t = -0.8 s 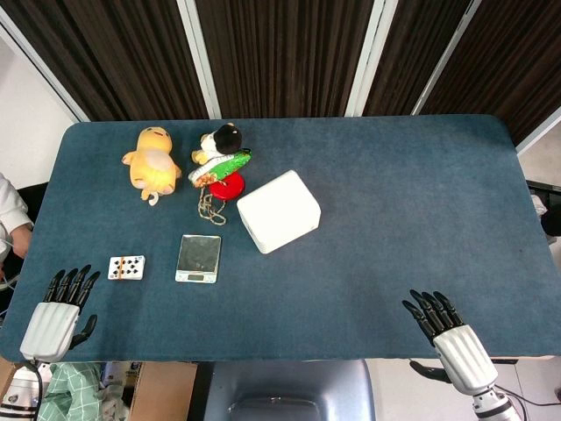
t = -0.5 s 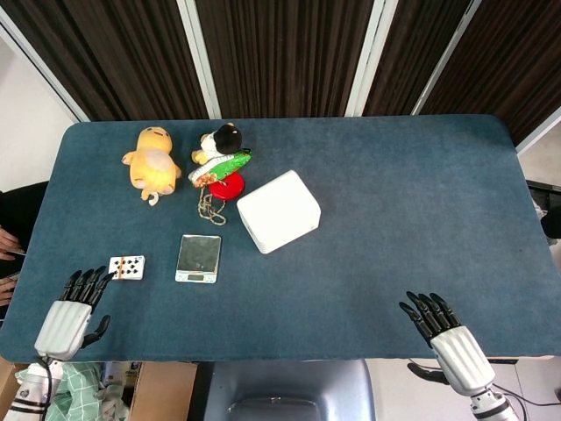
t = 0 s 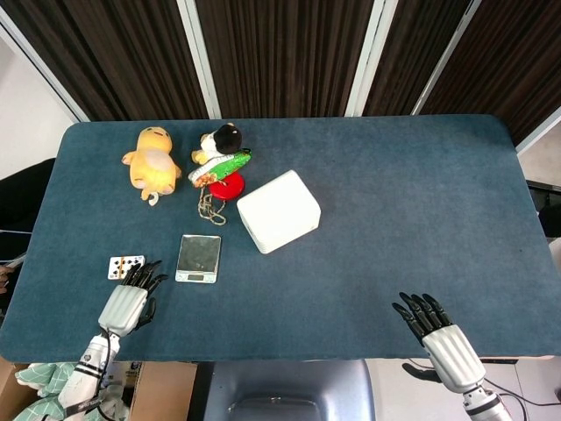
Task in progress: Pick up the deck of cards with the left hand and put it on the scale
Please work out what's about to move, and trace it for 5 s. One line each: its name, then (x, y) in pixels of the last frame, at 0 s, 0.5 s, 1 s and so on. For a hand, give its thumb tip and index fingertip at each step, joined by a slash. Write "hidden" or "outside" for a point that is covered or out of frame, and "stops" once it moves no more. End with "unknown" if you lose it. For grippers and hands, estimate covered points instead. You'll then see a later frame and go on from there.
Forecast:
deck of playing cards: (126, 268) (126, 268) (126, 268) (126, 268) (126, 268) (126, 268) (126, 268) (126, 268) (125, 268) (119, 266) (117, 259)
left robot hand: (153, 299)/(167, 276) (163, 295)/(176, 274) (164, 296)/(179, 276) (165, 297)/(181, 278) (166, 297)/(181, 278) (165, 297)/(181, 277) (160, 292)/(173, 260) (139, 288)/(148, 251) (131, 282)/(138, 255) (126, 278)/(132, 253) (124, 271)/(131, 246)

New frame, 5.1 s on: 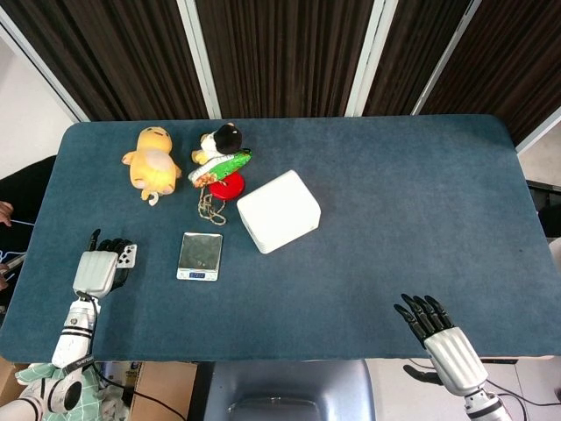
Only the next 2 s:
deck of playing cards: (118, 257) (175, 246) (188, 249) stops
left robot hand: (125, 268)/(131, 243) (180, 261)/(188, 233) (193, 265)/(202, 239) (165, 271)/(174, 235) (149, 275)/(157, 232)

